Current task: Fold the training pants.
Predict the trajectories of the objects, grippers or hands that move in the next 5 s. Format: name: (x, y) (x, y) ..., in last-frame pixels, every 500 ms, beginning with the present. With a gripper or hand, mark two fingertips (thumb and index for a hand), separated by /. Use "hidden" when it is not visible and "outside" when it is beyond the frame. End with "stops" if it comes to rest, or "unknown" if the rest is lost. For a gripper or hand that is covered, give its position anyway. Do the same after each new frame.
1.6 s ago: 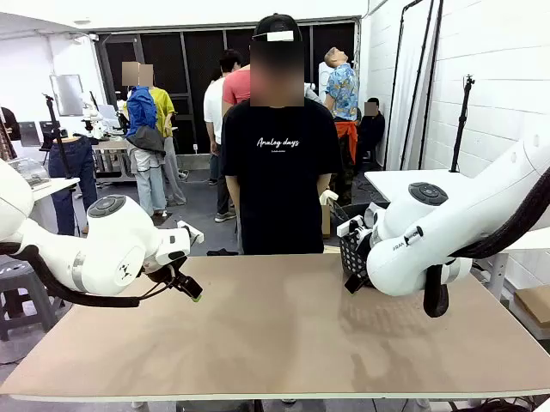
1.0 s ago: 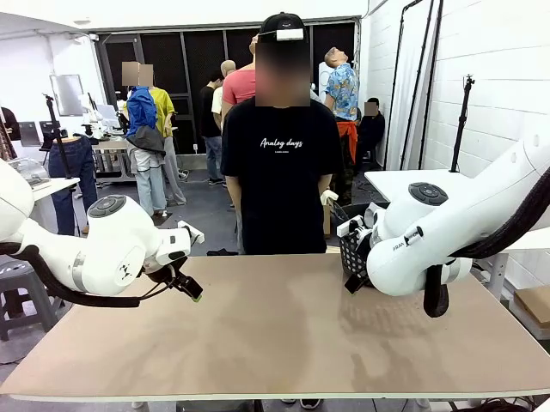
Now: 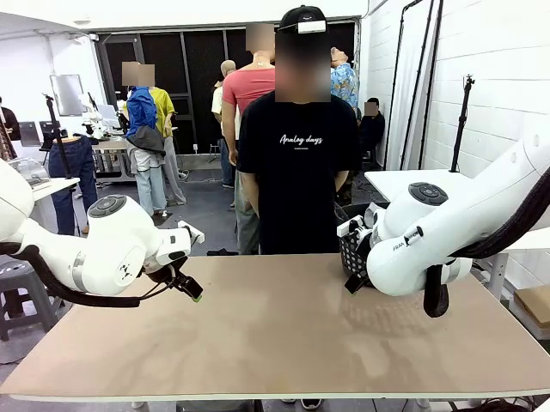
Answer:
gray training pants: (377, 242) (377, 242) (377, 242) (377, 242) (377, 242) (377, 243) (377, 243) (377, 244) (382, 216) (351, 94) (315, 136)
hand on the left: outside outside (269, 243)/(266, 252) (283, 233)/(280, 242) (300, 221)/(297, 229) (328, 222)/(328, 231) (356, 224)/(358, 232) (383, 226)/(388, 233) (387, 194)/(387, 209) (297, 65)/(311, 76) (275, 101)/(282, 108)
hand on the right: outside outside outside outside (352, 228)/(357, 238) (350, 224)/(355, 233) (349, 219)/(354, 229) (348, 215)/(352, 225) (348, 209)/(353, 217) (352, 215)/(357, 225) (337, 197)/(335, 206)
robot's left gripper: (198, 300)/(175, 286) (192, 283)/(168, 270) (184, 248)/(157, 233) (183, 237)/(156, 221) stops
robot's right gripper: (374, 276)/(351, 292) (380, 258)/(356, 273) (394, 218)/(370, 236) (397, 207)/(373, 226) stops

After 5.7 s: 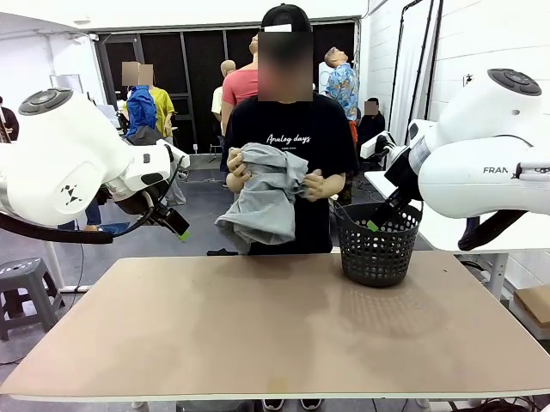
gray training pants: (265, 195) (264, 200) (266, 200) (268, 199) (272, 201) (278, 213) (279, 236) (275, 254) (270, 272) (276, 291) (266, 255)
hand on the left: (244, 152)/(241, 152) (249, 150)/(253, 155) (246, 157)/(247, 159) (240, 160)/(237, 160) (240, 170)/(241, 175) (251, 171)/(258, 183) (262, 158)/(267, 176) (250, 164)/(252, 181) (238, 170)/(237, 185) (239, 192)/(239, 203) (210, 137)/(209, 151)
hand on the right: (316, 173)/(304, 179) (283, 145)/(281, 142) (277, 155)/(268, 147) (289, 175)/(282, 179) (296, 165)/(290, 174) (293, 144)/(288, 152) (290, 146)/(283, 157) (301, 160)/(293, 172) (312, 175)/(303, 187) (314, 195)/(309, 206) (312, 129)/(306, 142)

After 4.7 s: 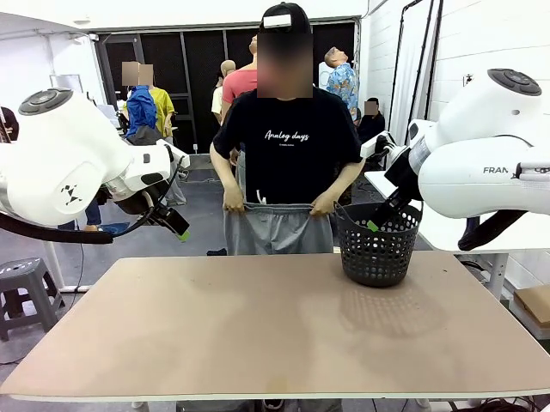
gray training pants: (280, 299) (256, 227) (263, 222) (270, 225) (275, 228) (283, 230) (286, 228) (283, 229) (283, 228) (280, 218) (277, 214)
hand on the left: (241, 203)/(242, 212) (189, 93)/(187, 110) (194, 94)/(193, 112) (219, 88)/(228, 90) (251, 92)/(262, 89) (261, 107)/(271, 104) (252, 107)/(260, 115) (251, 106)/(255, 121) (274, 107)/(280, 113) (274, 92)/(280, 99) (265, 82)/(268, 92)
hand on the right: (315, 203)/(310, 214) (310, 80)/(302, 94) (315, 78)/(308, 89) (302, 87)/(294, 97) (294, 95)/(283, 106) (296, 97)/(285, 106) (303, 101)/(293, 112) (300, 100)/(289, 113) (293, 117)/(283, 128) (298, 187)/(291, 196) (299, 204)/(292, 215)

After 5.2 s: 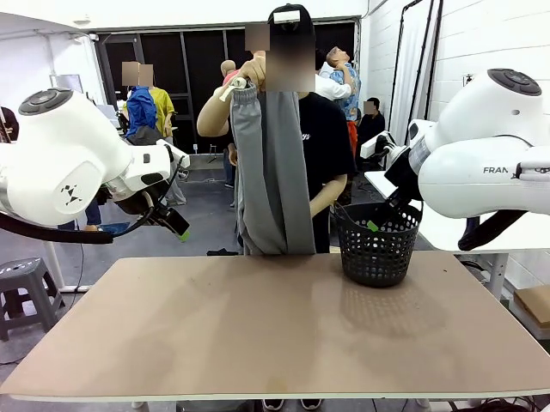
gray training pants: (276, 212) (272, 209) (271, 211) (276, 220) (279, 231) (276, 237) (271, 234) (267, 228) (268, 223) (271, 215) (277, 206)
hand on the left: (261, 78)/(263, 89) (259, 72)/(259, 85) (261, 76)/(262, 88) (273, 98)/(279, 105) (260, 118)/(266, 132) (261, 126)/(269, 139) (266, 121)/(271, 136) (269, 115)/(271, 131) (272, 106)/(273, 124) (279, 93)/(277, 112) (287, 94)/(283, 113)
hand on the right: (300, 211)/(293, 222) (306, 215)/(304, 233) (308, 213)/(312, 231) (291, 100)/(283, 105) (301, 110)/(289, 121) (303, 129)/(292, 138) (312, 145)/(309, 161) (322, 193)/(326, 209) (337, 224)/(341, 235) (349, 222)/(353, 233) (357, 223)/(360, 234)

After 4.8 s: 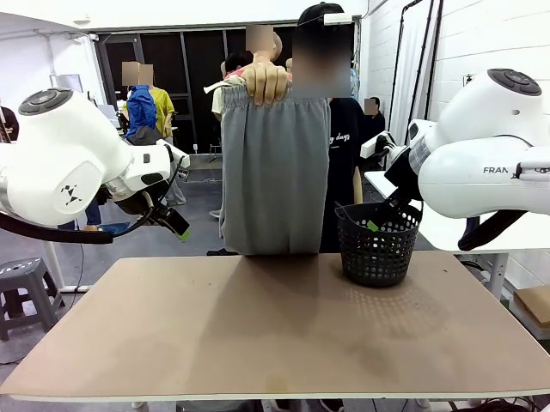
gray training pants: (274, 204) (281, 209) (281, 213) (282, 216) (281, 217) (281, 217) (281, 217) (280, 219) (283, 220) stops
hand on the left: (284, 81)/(280, 100) (290, 114)/(287, 133) (292, 121)/(289, 140) (294, 128)/(291, 147) (294, 130)/(290, 149) (294, 132)/(291, 150) (294, 131)/(291, 150) (291, 135)/(289, 154) (296, 137)/(293, 156) stops
robot's left gripper: (184, 236)/(157, 221) (184, 236)/(157, 221) (184, 236)/(157, 221) (183, 237)/(156, 221) (172, 243)/(156, 218) (180, 256)/(172, 230) (180, 252)/(172, 226) (184, 248)/(179, 220) (208, 244)/(206, 216) (222, 242)/(222, 215) (229, 238)/(230, 212)
robot's right gripper: (396, 207)/(372, 226) (396, 207)/(372, 226) (396, 207)/(372, 226) (395, 206)/(373, 227) (392, 208)/(384, 237) (387, 224)/(387, 253) (389, 222)/(389, 251) (377, 219)/(377, 248) (359, 216)/(362, 244) (350, 209)/(352, 238) (342, 209)/(344, 236)

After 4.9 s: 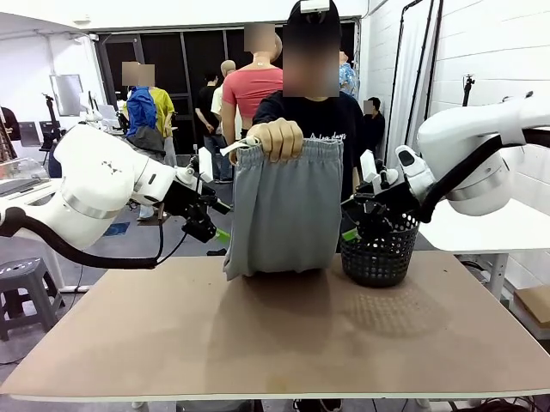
robot's left gripper: (227, 239)/(227, 212) (231, 238)/(231, 211) (239, 236)/(238, 211) (247, 229)/(246, 203) (252, 225)/(254, 201) (263, 209)/(262, 187) (270, 201)/(269, 179) (271, 190)/(269, 172) (275, 191)/(273, 178) (277, 182)/(276, 178) (276, 183)/(275, 183)
robot's right gripper: (343, 208)/(345, 235) (343, 211)/(345, 236) (337, 210)/(338, 236) (333, 210)/(334, 235) (325, 205)/(328, 230) (314, 194)/(318, 219) (308, 180)/(314, 204) (307, 173)/(312, 197) (300, 168)/(303, 182) (296, 177)/(297, 181) (295, 182)/(295, 183)

